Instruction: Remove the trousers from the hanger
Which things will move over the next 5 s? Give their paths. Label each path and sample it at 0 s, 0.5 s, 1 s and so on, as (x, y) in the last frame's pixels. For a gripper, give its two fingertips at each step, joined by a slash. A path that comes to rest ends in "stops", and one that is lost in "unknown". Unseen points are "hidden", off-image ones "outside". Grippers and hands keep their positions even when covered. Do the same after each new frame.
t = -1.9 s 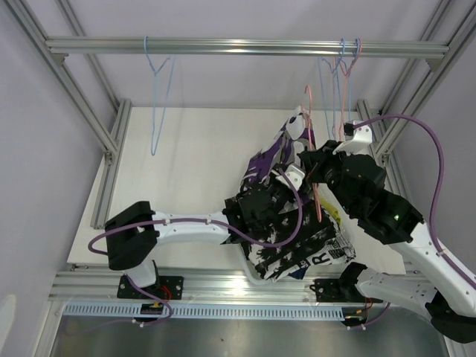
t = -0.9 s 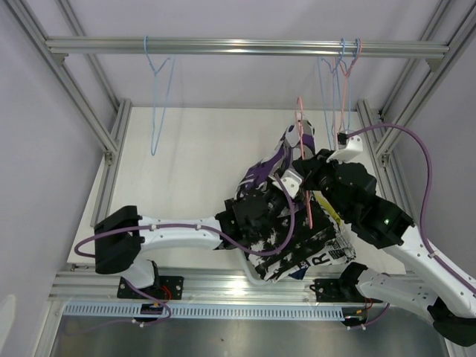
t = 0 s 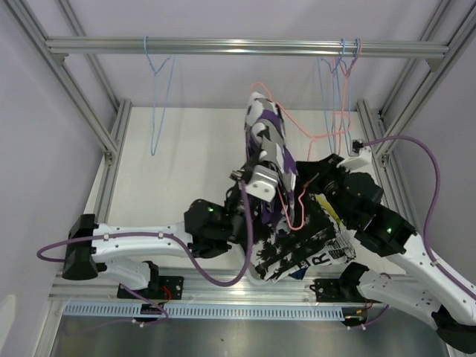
purple camouflage trousers: (269, 155) (247, 151) (226, 147) (206, 163) (201, 188) (223, 208) (256, 221) (273, 222) (277, 223) stops
pink wire hanger: (295, 149) (285, 161) (276, 174) (279, 162) (299, 147) (326, 143) (344, 146) (351, 147) (355, 149) (352, 152) (349, 155)
robot's left gripper: (267, 142)/(267, 142) (247, 130)/(248, 130) (211, 104)/(211, 104) (192, 117)/(192, 117) (170, 150)/(170, 151) (245, 190)/(245, 190) (294, 195)/(295, 196) (321, 208)/(321, 208) (331, 227)/(350, 257) (298, 211)/(322, 239) (271, 222)/(294, 239)
robot's right gripper: (297, 162)/(297, 162) (288, 172)/(288, 172) (278, 182)/(278, 182) (283, 172)/(283, 172) (312, 149)/(312, 149) (341, 147)/(341, 147) (352, 157)/(352, 157) (360, 158)/(360, 158) (363, 159)/(363, 159) (367, 160)/(367, 160) (357, 165)/(357, 165)

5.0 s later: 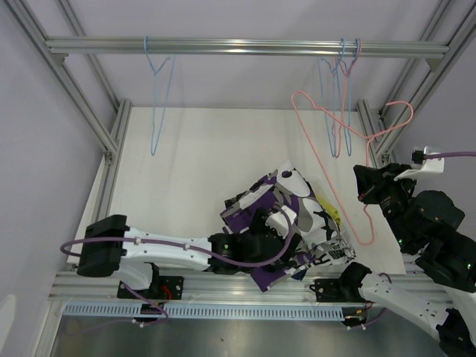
pink wire hanger: (349, 155) (352, 152) (327, 145) (300, 120) (287, 104) (287, 97) (288, 91) (288, 88) (287, 93) (290, 96) (289, 97)
robot's left gripper: (271, 222)/(294, 239) (271, 226)/(295, 245) (206, 175)/(237, 193) (175, 160)/(208, 172) (174, 166)/(205, 177) stops
robot's right gripper: (357, 165)/(357, 165) (360, 163)/(360, 163) (336, 149)/(336, 149) (305, 121)/(305, 121) (290, 107)/(290, 107) (295, 98)/(295, 98) (295, 92)/(295, 92) (297, 90)/(297, 90) (289, 103)/(289, 103) (289, 109)/(294, 109) (294, 123)/(305, 123)

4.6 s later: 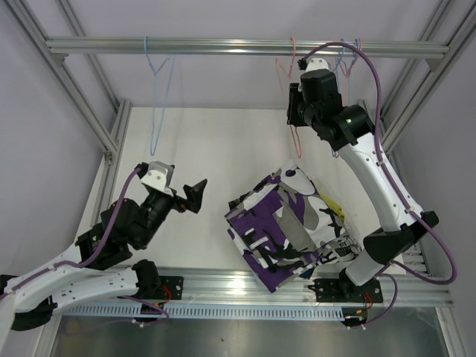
blue wire hanger: (159, 95) (159, 95) (159, 95) (159, 95) (159, 95) (159, 95) (161, 95) (166, 95) (193, 95) (238, 95) (250, 95)
robot's left gripper: (176, 166)/(206, 179) (176, 166)/(206, 179) (175, 167)/(205, 179) (143, 161)/(177, 164) (132, 157)/(166, 155) (145, 150)/(169, 149) (156, 144)/(166, 144) (168, 145)/(169, 145) (183, 143)/(183, 143) (226, 146)/(226, 146) (250, 151)/(263, 154)
robot's right gripper: (290, 112)/(297, 112) (296, 128)/(307, 127) (308, 166)/(320, 163) (326, 175)/(341, 174) (335, 176)/(352, 176) (340, 178)/(358, 179) (341, 179)/(359, 180) (340, 180)/(359, 180) (340, 180)/(359, 180) (344, 179)/(363, 181) (349, 179)/(368, 181)

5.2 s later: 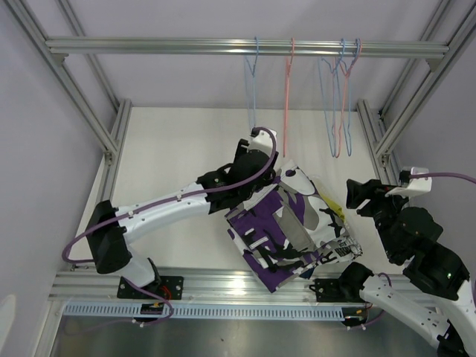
pink wire hanger: (287, 97) (285, 97) (286, 97) (286, 97) (285, 97) (286, 97) (286, 97) (286, 97) (282, 96) (277, 95) (258, 95)
blue wire hanger: (331, 97) (331, 97) (331, 97) (331, 97) (331, 97) (329, 96) (327, 95) (323, 94) (301, 94) (276, 94) (261, 94)
pink wire hanger: (342, 97) (342, 97) (342, 97) (342, 97) (342, 97) (340, 97) (337, 96) (340, 96) (316, 96) (288, 96) (272, 96)
blue wire hanger: (347, 96) (347, 96) (347, 96) (347, 96) (347, 96) (345, 96) (340, 96) (341, 96) (318, 96) (293, 96) (278, 96)
robot's left gripper: (248, 156)/(266, 162) (209, 148)/(239, 159) (177, 158)/(208, 167) (176, 159)/(207, 169) (176, 159)/(207, 169) (176, 159)/(207, 169) (176, 159)/(207, 169) (175, 159)/(206, 169) (172, 159)/(204, 168) stops
robot's right gripper: (349, 179)/(369, 181) (338, 169)/(368, 173) (343, 151)/(378, 157) (337, 150)/(361, 154) (332, 150)/(356, 154) (335, 150)/(345, 151) (338, 150)/(341, 151) (332, 150)/(334, 150) (312, 149)/(313, 149) (287, 148)/(287, 148) (273, 148)/(274, 148)

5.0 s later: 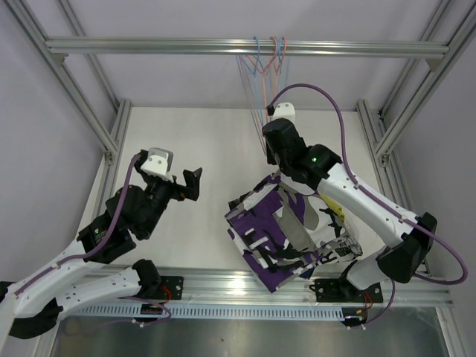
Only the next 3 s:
robot's left gripper: (169, 159)/(201, 168) (169, 159)/(201, 168) (170, 159)/(201, 168) (172, 159)/(204, 169) (174, 159)/(205, 169) (168, 159)/(200, 167) (151, 157)/(184, 161)
robot's right gripper: (274, 148)/(275, 148) (265, 148)/(266, 148) (266, 149)/(273, 148) (263, 168)/(283, 164) (283, 174)/(309, 170) (324, 165)/(357, 172) (333, 168)/(365, 178)

